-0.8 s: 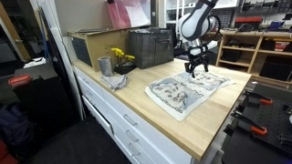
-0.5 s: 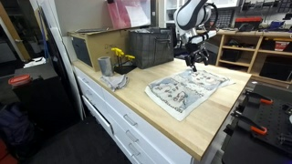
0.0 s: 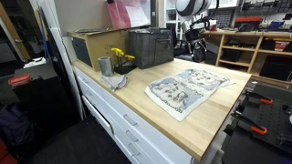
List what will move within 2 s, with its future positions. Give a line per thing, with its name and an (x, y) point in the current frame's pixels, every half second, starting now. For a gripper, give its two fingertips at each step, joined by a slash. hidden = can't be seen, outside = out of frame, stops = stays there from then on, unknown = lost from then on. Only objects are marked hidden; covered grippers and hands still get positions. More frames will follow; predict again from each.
gripper: (204, 57)/(195, 61) (204, 57)/(195, 61) (192, 49)/(183, 52) (189, 30)/(179, 32) (192, 17)/(181, 18)

